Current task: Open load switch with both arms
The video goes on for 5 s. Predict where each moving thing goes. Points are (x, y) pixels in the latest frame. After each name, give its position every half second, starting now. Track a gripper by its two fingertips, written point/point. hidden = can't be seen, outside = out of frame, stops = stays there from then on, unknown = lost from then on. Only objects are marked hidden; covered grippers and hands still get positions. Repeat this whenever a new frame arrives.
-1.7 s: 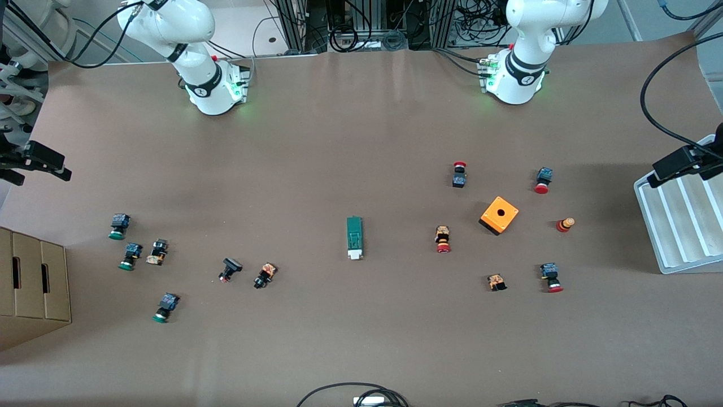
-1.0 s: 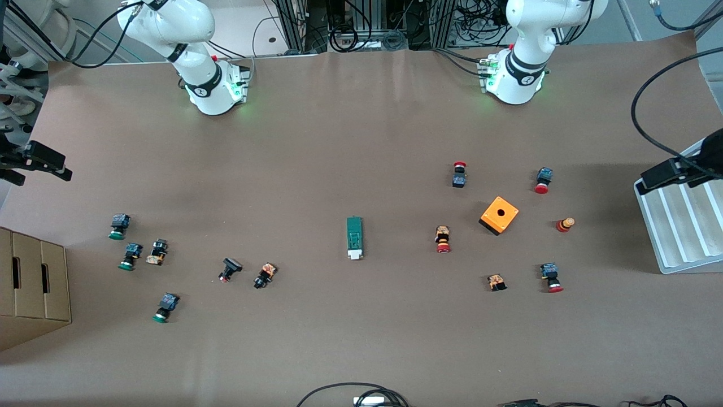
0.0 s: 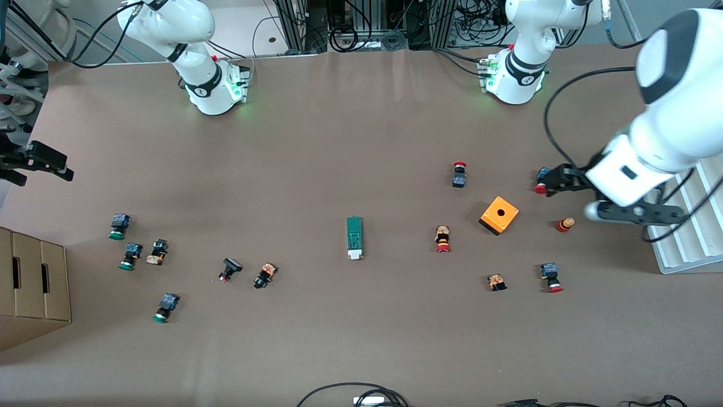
robot's left gripper: (550, 193)/(596, 196) (529, 190)/(577, 196) (461, 167)/(506, 176) (392, 160)/(432, 156) (364, 159)/(401, 149) (344, 160)/(377, 148) (332, 171)/(363, 160) (335, 188)/(365, 181) (339, 198)/(367, 193) (345, 209)/(373, 204) (338, 217)/(367, 214)
robot's right gripper: (28, 182)/(71, 178) (28, 182)/(72, 178) (28, 182)/(72, 178) (28, 182)/(71, 178) (28, 182)/(72, 178) (29, 182)/(72, 178) (29, 182)/(72, 178) (29, 182)/(72, 178) (52, 195)/(92, 190) (83, 218)/(120, 214) (152, 229)/(186, 238)

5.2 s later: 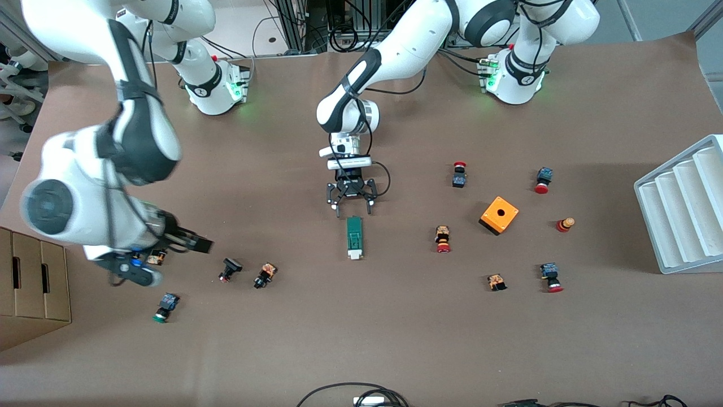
robot's left gripper: (339, 220)/(368, 216) (342, 222)/(370, 219) (339, 225)/(368, 222) (340, 227)/(368, 224) (339, 228)/(367, 225) (344, 231)/(366, 229) stops
robot's right gripper: (177, 230)/(209, 244) (245, 235)/(268, 261) (310, 243)/(323, 273) (333, 247)/(338, 277) (348, 252)/(347, 280) (351, 254)/(350, 278) (354, 252)/(353, 272) (355, 249)/(354, 266) stops

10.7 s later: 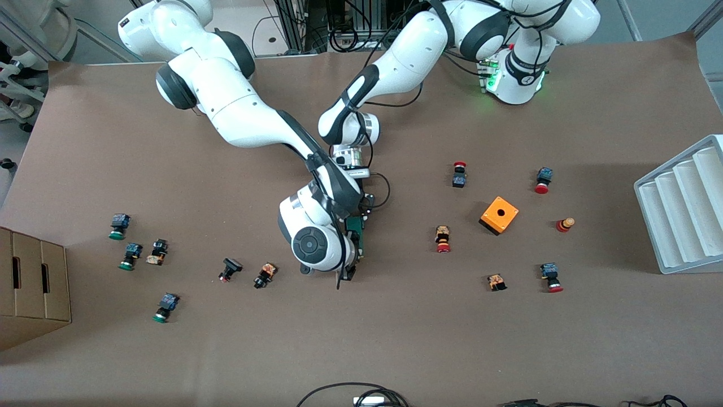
robot's right gripper: (356, 254)/(355, 260) (356, 253)/(356, 259) (355, 252)/(354, 261) (355, 252)/(354, 262) (356, 253)/(355, 260) (356, 254)/(355, 260) (356, 254)/(355, 260) (356, 254)/(355, 260) (355, 253)/(354, 258) (354, 251)/(354, 256) (358, 236)/(358, 242)

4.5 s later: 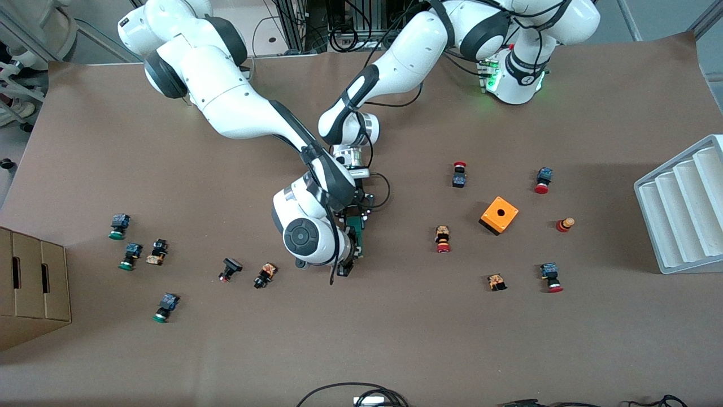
robot's right gripper: (354, 251)/(354, 256) (358, 236)/(358, 242) (358, 236)/(357, 242) (358, 233)/(357, 240) (359, 213)/(357, 240) (355, 225)/(352, 246) (354, 235)/(352, 250) stops

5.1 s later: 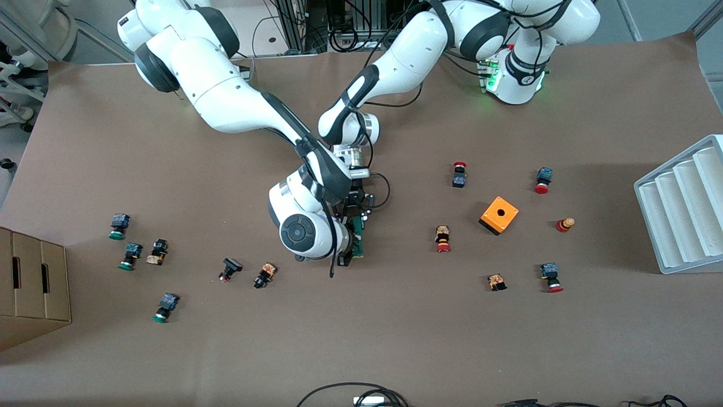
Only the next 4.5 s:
robot's right gripper: (353, 240)/(353, 245) (353, 239)/(352, 245) (352, 237)/(351, 243) (351, 232)/(351, 237) (353, 228)/(352, 233) (354, 226)/(354, 231) (354, 226)/(354, 232) (341, 229)/(340, 252) (296, 224)/(304, 258) (296, 216)/(307, 248)

